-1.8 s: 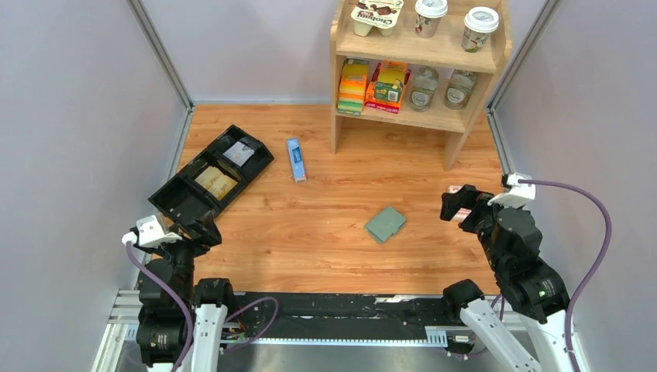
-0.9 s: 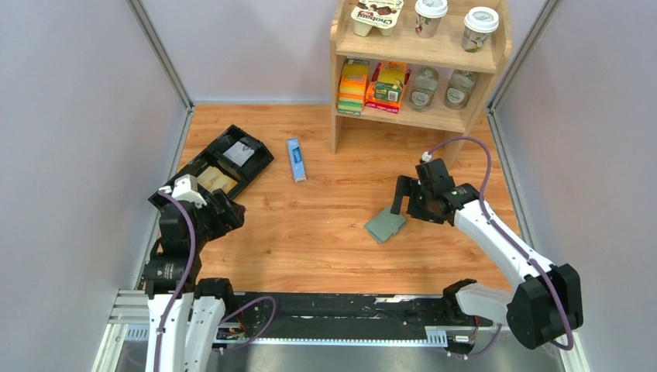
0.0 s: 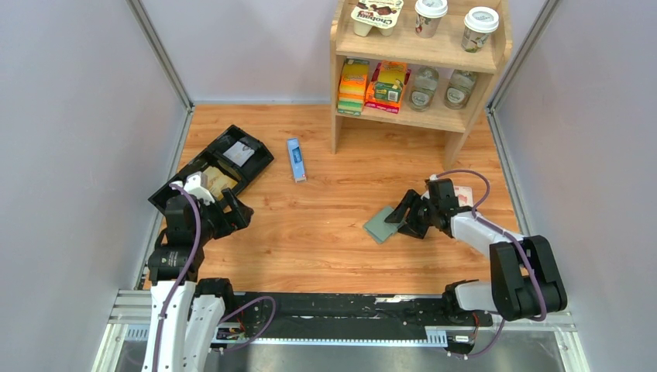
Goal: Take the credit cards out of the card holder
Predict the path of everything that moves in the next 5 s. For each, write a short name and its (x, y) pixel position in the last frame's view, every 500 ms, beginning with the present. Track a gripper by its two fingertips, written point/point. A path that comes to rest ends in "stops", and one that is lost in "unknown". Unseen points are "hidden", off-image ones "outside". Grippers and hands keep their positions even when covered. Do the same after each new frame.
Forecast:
green card holder: (383, 224) (383, 224) hidden hidden (376, 225) (374, 225) (370, 225) (362, 225) (360, 224) (351, 224) (348, 224)
robot's left gripper: (226, 219)/(251, 210) (226, 219)/(251, 210) (226, 219)/(251, 210) (226, 218)/(251, 210) (226, 218)/(251, 210) (228, 218)/(252, 210) (231, 218)/(255, 210) (234, 219)/(258, 212) (245, 221)/(265, 214) (271, 226)/(291, 221) (309, 219)/(330, 220)
robot's right gripper: (385, 220)/(398, 230) (391, 229)/(392, 230) (413, 208)/(413, 208) (394, 210)/(394, 210) (349, 246)/(366, 229) (378, 225)/(406, 222) (358, 235)/(384, 235) (347, 224)/(372, 219) (358, 221)/(380, 221) (348, 233)/(363, 234) (357, 228)/(366, 229)

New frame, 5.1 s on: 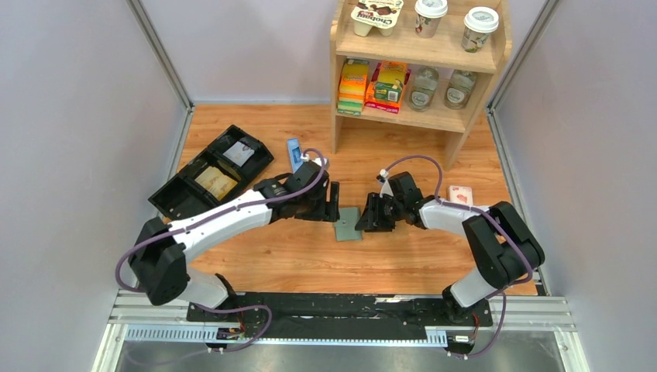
robot's left gripper: (316, 215)/(338, 217) (326, 217)/(346, 222) (333, 219)/(351, 225) (335, 221)/(347, 225) (341, 222)/(344, 224) (336, 222)/(336, 222) (318, 225)/(318, 225) (328, 218)/(328, 218) (342, 214)/(342, 214) (308, 244)/(308, 244) (307, 245)/(307, 245)
robot's right gripper: (356, 227)/(365, 229) (353, 221)/(359, 223) (354, 221)/(354, 221) (354, 221)/(354, 221) (354, 221)/(354, 221) (353, 221)/(353, 221) (349, 220)/(356, 223) (357, 213)/(381, 216) (366, 210)/(391, 211) (356, 224)/(376, 223) (338, 232)/(355, 228)

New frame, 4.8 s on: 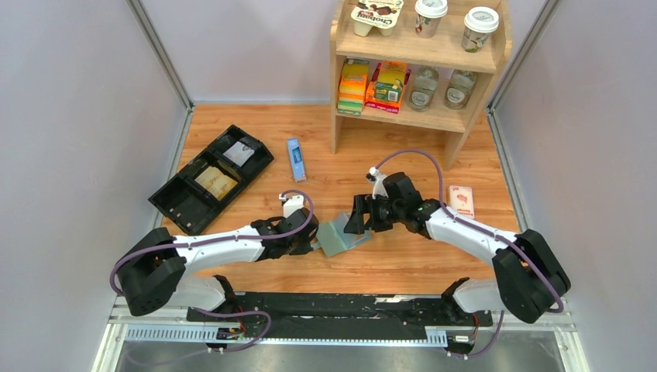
green card holder: (343, 234) (342, 235) (340, 236) (340, 237) (341, 237) (342, 237) (337, 236) (331, 234) stops
robot's left gripper: (307, 245)/(307, 245) (305, 244)/(305, 244) (302, 234)/(307, 233) (321, 224)/(325, 223) (317, 239)/(319, 238) (317, 239)/(319, 238) (311, 232)/(313, 232) (310, 218)/(319, 217) (329, 217)/(335, 215) (320, 234)/(328, 232) (322, 234)/(329, 230)
robot's right gripper: (345, 230)/(363, 227) (324, 242)/(339, 238) (324, 247)/(328, 247) (326, 245)/(326, 245) (332, 234)/(337, 233) (341, 233)/(357, 226) (348, 236)/(359, 232) (345, 237)/(355, 235) (344, 236)/(353, 234) (342, 236)/(350, 234) (340, 229)/(349, 227)

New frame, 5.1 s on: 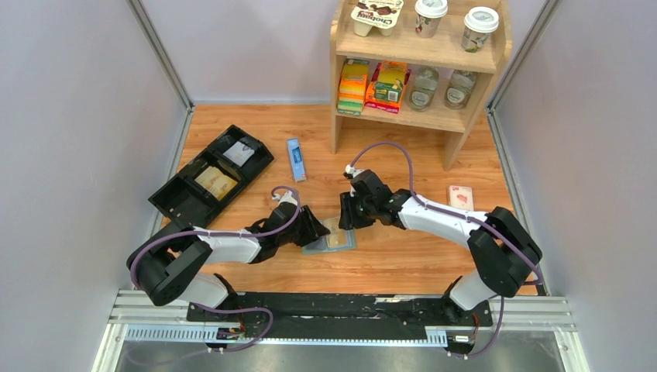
gold credit card: (336, 233) (335, 233) (331, 233) (329, 233) (328, 233) (324, 236) (324, 236) (321, 236) (311, 236) (297, 244) (302, 233)
robot's left gripper: (322, 234)/(329, 230) (324, 234)/(330, 231) (325, 235)/(328, 234) (324, 233)/(325, 233) (324, 231)/(324, 231) (317, 236)/(317, 236) (321, 238)/(324, 236) (319, 237)/(320, 237) (312, 236)/(312, 236) (294, 247)/(294, 247) (294, 229)/(294, 229)
robot's right gripper: (340, 225)/(349, 224) (341, 230)/(345, 229) (340, 229)/(342, 229) (339, 229)/(341, 229) (339, 228)/(340, 228) (338, 229)/(339, 229) (338, 229)/(339, 229) (336, 230)/(338, 230) (336, 230)/(338, 230) (337, 230)/(341, 230) (323, 209)/(342, 198)

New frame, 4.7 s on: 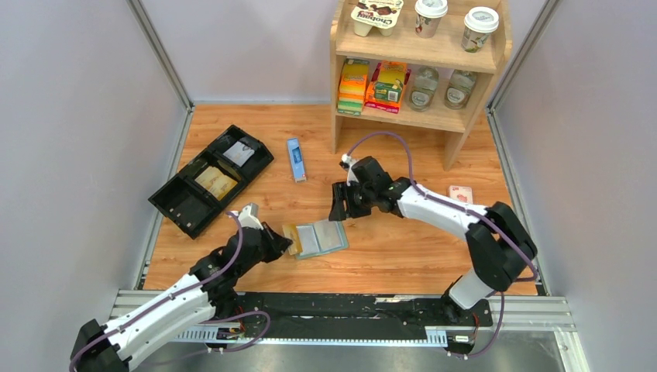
gold credit card: (292, 239) (311, 228) (320, 220) (320, 214) (314, 203) (301, 193) (258, 194) (226, 185) (218, 183) stops
robot's left gripper: (291, 240)/(291, 240) (306, 225)/(306, 225) (319, 228)/(319, 228) (290, 209)/(303, 220) (307, 206)/(311, 208) (295, 201)/(295, 201) (251, 202)/(251, 202) (227, 188)/(227, 188) (223, 179)/(223, 179) (223, 181)/(225, 178) (206, 177)/(215, 168)
robot's right gripper: (330, 219)/(344, 216) (325, 215)/(338, 197) (328, 223)/(328, 222) (328, 214)/(328, 214) (324, 202)/(324, 202) (325, 207)/(333, 201) (336, 213)/(353, 203) (340, 217)/(357, 207) (342, 220)/(359, 209) (343, 222)/(361, 210) (341, 225)/(359, 215)

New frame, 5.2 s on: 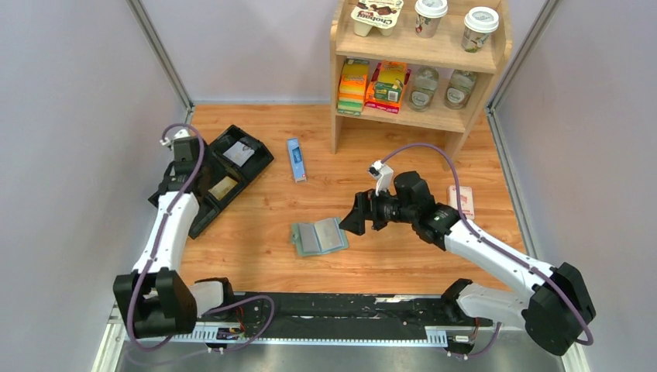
robot's left gripper: (219, 176)/(228, 169) (300, 195)/(306, 194) (309, 233)/(310, 233) (305, 245)/(305, 245) (306, 244)/(306, 244) (308, 244)/(308, 244) (306, 245)/(306, 245) (302, 246)/(302, 246) (283, 234)/(287, 232) (311, 227)/(314, 226) (312, 237)/(317, 235)
robot's right gripper: (340, 225)/(358, 216) (341, 228)/(357, 224) (333, 232)/(347, 229) (326, 235)/(337, 232) (322, 237)/(334, 234) (318, 238)/(330, 236) (314, 238)/(332, 233) (313, 229)/(336, 221) (319, 230)/(339, 223) (327, 229)/(337, 226) (327, 233)/(335, 230)

